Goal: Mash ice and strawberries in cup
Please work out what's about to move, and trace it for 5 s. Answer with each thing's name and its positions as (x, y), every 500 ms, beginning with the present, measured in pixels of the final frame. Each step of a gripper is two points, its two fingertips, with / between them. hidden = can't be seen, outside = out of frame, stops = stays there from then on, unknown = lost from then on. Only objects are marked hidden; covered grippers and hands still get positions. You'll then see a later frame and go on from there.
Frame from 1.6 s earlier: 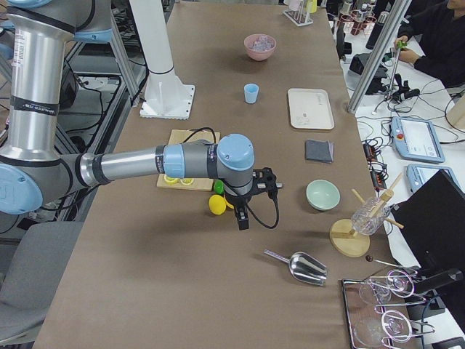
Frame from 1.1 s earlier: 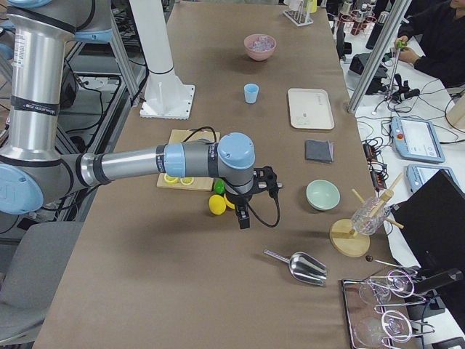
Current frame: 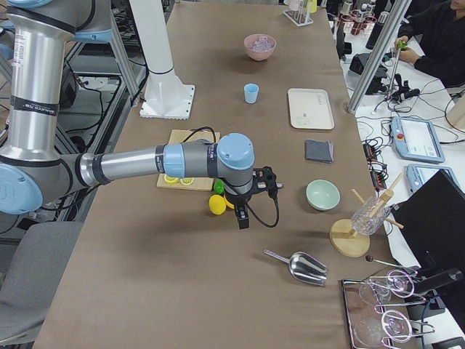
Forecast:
robot's left gripper: outside outside outside outside/(263, 4) (263, 17)/(258, 24) (259, 28)/(253, 34) (258, 36)/(251, 42) (258, 41)/(252, 47) (258, 43)/(252, 48) stops
robot's right gripper: (237, 200)/(242, 224) (236, 200)/(241, 225) (234, 201)/(239, 226) (232, 201)/(237, 226) (229, 197)/(234, 222) (228, 195)/(233, 221) stops

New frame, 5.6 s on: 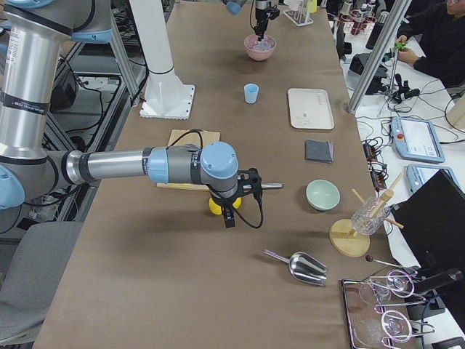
clear ice cube: (260, 41) (261, 46) (262, 52) (258, 62) (255, 72) (251, 81) hidden hidden hidden hidden hidden
robot's left gripper: (259, 43)/(257, 44) (262, 41)/(260, 43) (261, 55)/(260, 56) (253, 75)/(253, 77) (252, 81)/(251, 83) (254, 77)/(251, 83) (260, 56)/(257, 62) (253, 40)/(251, 46) (251, 39)/(250, 46) (252, 44)/(250, 49) (251, 47)/(249, 53)

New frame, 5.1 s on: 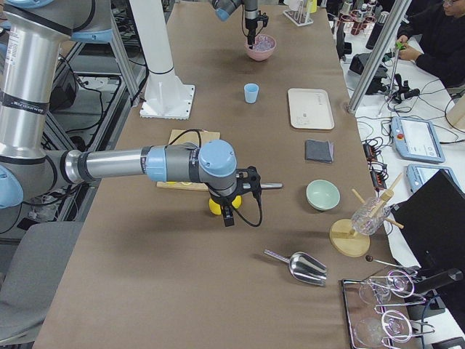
clear ice cube: (252, 48) (252, 48) (252, 48) (252, 48) (253, 48) (256, 48) (259, 49) (262, 52) (258, 70) (253, 80) hidden
robot's left gripper: (251, 47)/(249, 53) (251, 48)/(249, 55) (251, 51)/(249, 55) (251, 52)/(250, 54) (251, 52)/(251, 53) (251, 51)/(251, 52) (255, 46)/(254, 48) (261, 54)/(260, 55) (255, 71)/(255, 72) (251, 81)/(251, 83) (250, 83)/(249, 86)
robot's right gripper: (224, 195)/(229, 220) (224, 195)/(229, 220) (224, 195)/(229, 221) (223, 196)/(228, 221) (218, 193)/(223, 218) (214, 193)/(219, 218) (214, 193)/(218, 218) (215, 192)/(219, 217) (215, 192)/(220, 217) (217, 190)/(222, 215) (229, 177)/(234, 201)

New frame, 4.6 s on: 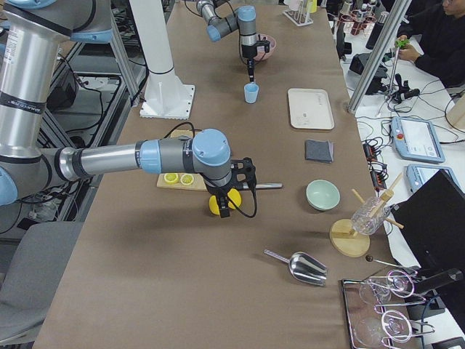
robot's left gripper: (250, 82)/(250, 84) (251, 79)/(251, 84) (260, 60)/(258, 66) (265, 42)/(260, 49) (264, 36)/(257, 44) (259, 41)/(253, 50) (256, 44)/(250, 52) (255, 46)/(250, 54) (254, 51)/(253, 51) (255, 49)/(255, 49) (259, 47)/(258, 48)
robot's right gripper: (220, 188)/(225, 212) (232, 171)/(237, 194) (235, 157)/(240, 179) (234, 153)/(239, 175) (233, 152)/(238, 173) (232, 149)/(237, 171) (232, 149)/(237, 171) (231, 148)/(236, 170) (226, 148)/(230, 170) (221, 146)/(225, 168) (220, 146)/(224, 168)

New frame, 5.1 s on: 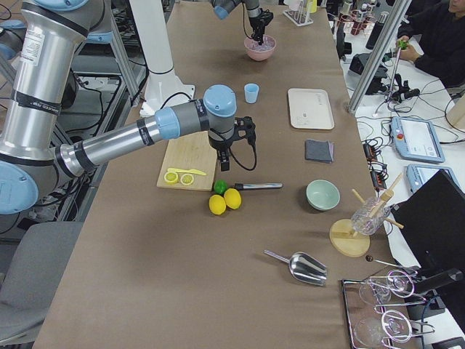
robot's left gripper: (260, 46)/(258, 48) (263, 46)/(261, 49) (264, 44)/(260, 50) (260, 46)/(256, 51) (253, 50)/(250, 55) (253, 51)/(249, 57) (253, 52)/(250, 57) (251, 53)/(249, 55) (252, 45)/(252, 45) (255, 42)/(254, 43) (258, 36)/(255, 41)

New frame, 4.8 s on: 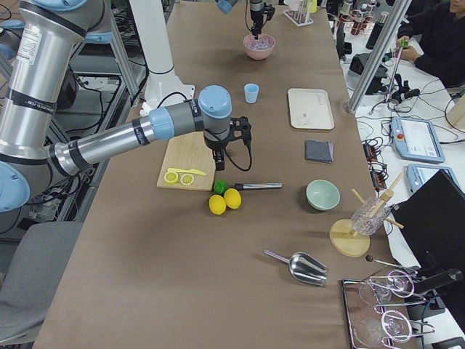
robot's left gripper: (256, 39)/(255, 42) (259, 35)/(256, 41) (258, 36)/(256, 41) (257, 37)/(255, 42) (256, 38)/(255, 44) (257, 39)/(255, 44) (256, 41)/(255, 44) (255, 41)/(255, 44) (259, 41)/(259, 43) (260, 55)/(261, 57) (258, 75)/(258, 78)
robot's right gripper: (216, 145)/(219, 167) (216, 145)/(219, 167) (216, 144)/(219, 167) (216, 143)/(219, 165) (215, 142)/(219, 164) (215, 141)/(219, 163) (214, 139)/(218, 161) (214, 137)/(218, 160) (215, 137)/(218, 160) (217, 135)/(221, 158) (227, 122)/(229, 144)

